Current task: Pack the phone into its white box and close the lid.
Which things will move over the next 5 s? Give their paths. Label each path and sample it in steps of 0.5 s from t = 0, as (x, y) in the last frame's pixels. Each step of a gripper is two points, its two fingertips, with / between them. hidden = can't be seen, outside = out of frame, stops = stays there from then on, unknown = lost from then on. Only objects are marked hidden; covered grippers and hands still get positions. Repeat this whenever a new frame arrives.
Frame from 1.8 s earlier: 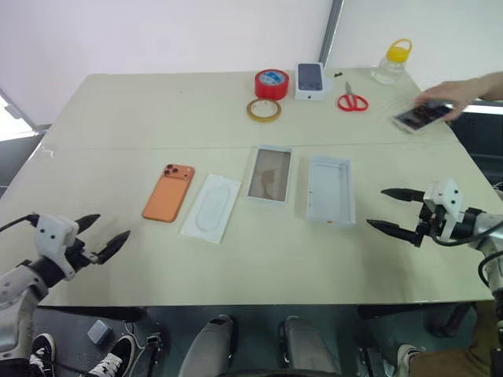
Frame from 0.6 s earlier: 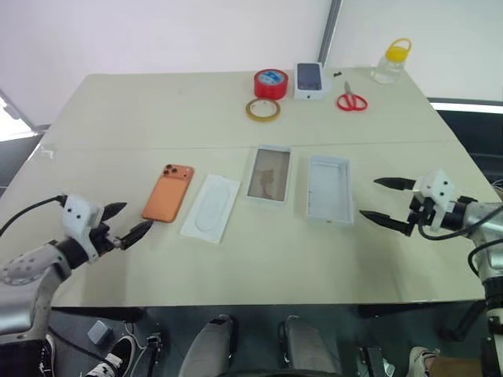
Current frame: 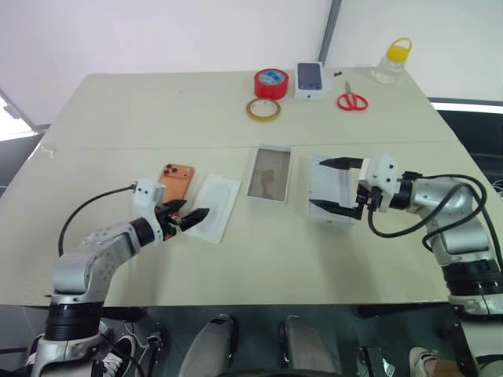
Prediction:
white insert tray: (211, 207) (215, 208) (223, 208) (225, 207) (214, 193) (213, 177) (228, 184) (247, 196) (254, 202) stops
white box base with brown interior: (270, 175) (272, 175) (272, 175) (271, 175) (269, 175) (257, 192) (254, 199) (254, 202) (254, 203) stops
left gripper: (187, 201)/(210, 209) (196, 207)/(218, 207) (212, 214)/(218, 211) (210, 211)/(215, 208) (198, 199)/(203, 195) (197, 184)/(202, 179) (212, 188)/(218, 184) (231, 197)/(237, 194) (233, 194)/(249, 191) (202, 185)/(227, 190) (176, 179)/(203, 191)
right gripper: (318, 163)/(309, 200) (318, 161)/(307, 199) (317, 159)/(306, 197) (289, 169)/(277, 202) (267, 188)/(259, 208) (251, 217)/(247, 225) (265, 210)/(262, 221) (287, 193)/(282, 212) (279, 182)/(276, 194) (257, 188)/(256, 192) (239, 200)/(239, 203)

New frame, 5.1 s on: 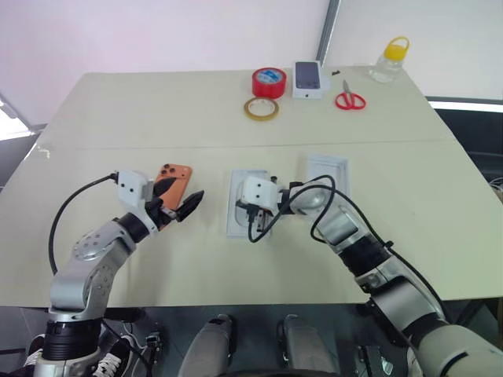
orange phone: (167, 192) (164, 193) (161, 194) (167, 196) (176, 199) (180, 200) (178, 197) (176, 198) (175, 198) (177, 198) (183, 198)
white box lid with orange phone picture: (329, 189) (326, 189) (324, 189) stops
left gripper: (177, 177)/(204, 190) (152, 179)/(179, 187) (140, 189)/(159, 190) (152, 198)/(166, 195) (164, 202)/(177, 199) (171, 204)/(183, 201) (185, 206)/(195, 201) (183, 208)/(191, 203) (180, 210)/(186, 206) (182, 210)/(187, 206) (189, 210)/(193, 206)
right gripper: (236, 202)/(236, 205) (229, 179)/(229, 183) (195, 190)/(195, 194) (181, 201)/(181, 205) (187, 203)/(187, 206) (191, 205)/(191, 208) (191, 206)/(191, 209) (191, 204)/(191, 207) (191, 202)/(191, 205) (202, 198)/(202, 203) (225, 216)/(225, 224)

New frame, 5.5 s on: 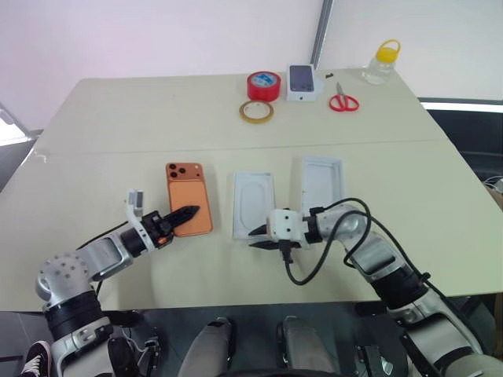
orange phone: (189, 199) (198, 189) (213, 186) (222, 198) (228, 199) (230, 200) (236, 200) (283, 201) (303, 205) stops
white insert tray: (254, 205) (241, 205) (230, 200) (230, 200) (229, 200) (231, 200) (236, 200) (283, 202) (303, 206) stops
white box base with brown interior: (254, 207) (241, 206) (230, 202) (230, 202) (229, 202) (231, 202) (236, 202) (284, 204) (304, 207) stops
white box lid with orange phone picture: (323, 190) (323, 190) (323, 190) (323, 190) (323, 190) (324, 190) (330, 191) (350, 193) (359, 192) stops
left gripper: (195, 210)/(200, 207) (204, 202)/(209, 198) (219, 197)/(224, 193) (224, 204)/(230, 200) (218, 201)/(229, 199) (213, 198)/(220, 197) (216, 197)/(218, 198) (260, 198)/(262, 199) (279, 200)/(282, 201) (281, 202)/(284, 203) (266, 191)/(269, 193)
right gripper: (248, 234)/(248, 245) (238, 232)/(237, 240) (236, 218)/(234, 242) (263, 207)/(262, 232) (258, 199)/(256, 224) (254, 192)/(252, 214) (257, 196)/(257, 202) (302, 196)/(302, 199) (324, 201)/(324, 204) (327, 202)/(327, 205) (327, 191)/(327, 194)

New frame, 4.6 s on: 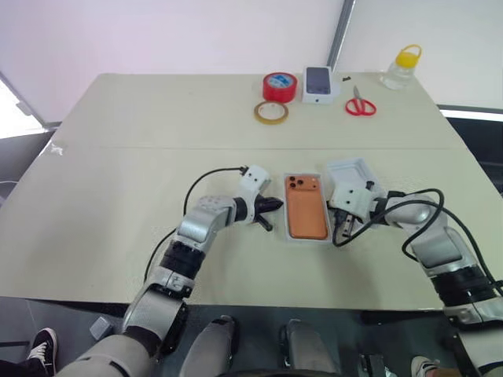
white box lid with orange phone picture: (359, 192) (361, 190) (370, 186) (372, 185) (372, 185) (372, 185) (372, 185) (372, 185) (366, 178) (297, 119) (258, 166)
left gripper: (281, 202)/(284, 203) (262, 189)/(265, 190) (241, 175)/(256, 186) (228, 175)/(248, 192) (220, 181)/(236, 206) (218, 185)/(232, 213) (220, 189)/(237, 216) (219, 188)/(238, 213) (220, 185)/(239, 210) (219, 178)/(238, 201) (215, 167)/(236, 187)
right gripper: (327, 202)/(327, 205) (327, 189)/(327, 191) (332, 191)/(335, 198) (330, 192)/(336, 203) (339, 196)/(339, 201) (340, 199)/(336, 203) (346, 196)/(340, 202) (348, 188)/(351, 196) (338, 184)/(345, 190) (289, 129)/(286, 126) (259, 177)/(254, 174)

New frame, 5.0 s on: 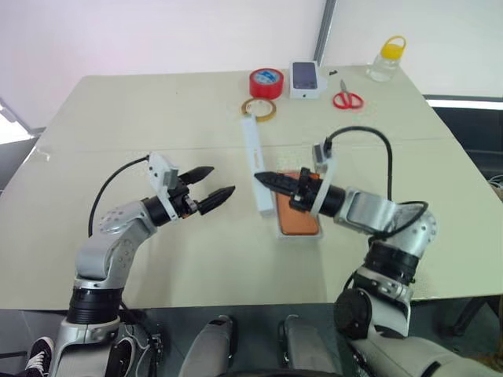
orange phone: (297, 203) (294, 203) (296, 203) (300, 203) (302, 203) (303, 203) (307, 204) (310, 205) hidden hidden hidden
white insert tray: (297, 204) (295, 203) (296, 204) (300, 204) (302, 204) (303, 204) (307, 205) hidden hidden hidden hidden
white box base with brown interior: (297, 205) (295, 205) (296, 205) (300, 205) (302, 205) (303, 205) (307, 207) (310, 207) (318, 203) (314, 204) (314, 204)
white box lid with orange phone picture: (258, 166) (254, 194) (265, 196) (282, 197) (290, 204) (284, 208) (289, 208) (299, 201) (314, 198) stops
left gripper: (215, 167)/(236, 187) (225, 180)/(232, 185) (250, 190)/(253, 191) (276, 187)/(279, 189) (281, 194)/(284, 195) (253, 203)/(256, 204) (261, 210)/(263, 211) (270, 200)/(273, 202) (285, 192)/(288, 194) stops
right gripper: (259, 177)/(254, 174) (251, 202)/(248, 200) (260, 196)/(256, 193) (290, 186)/(285, 182) (322, 185)/(319, 183) (317, 185)/(315, 187) (309, 188)/(307, 190) (317, 185)/(317, 186) (334, 184)/(334, 186) stops

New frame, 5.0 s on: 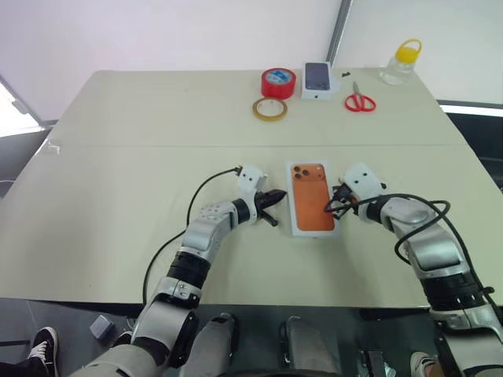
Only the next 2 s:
left gripper: (284, 191)/(287, 192) (288, 173)/(290, 174) (292, 154)/(294, 155) (290, 181)/(292, 183) (287, 195)/(299, 207)
right gripper: (332, 187)/(332, 189) (329, 173)/(329, 175) (325, 158)/(325, 161) (314, 181)/(314, 183) (308, 200)/(303, 212)

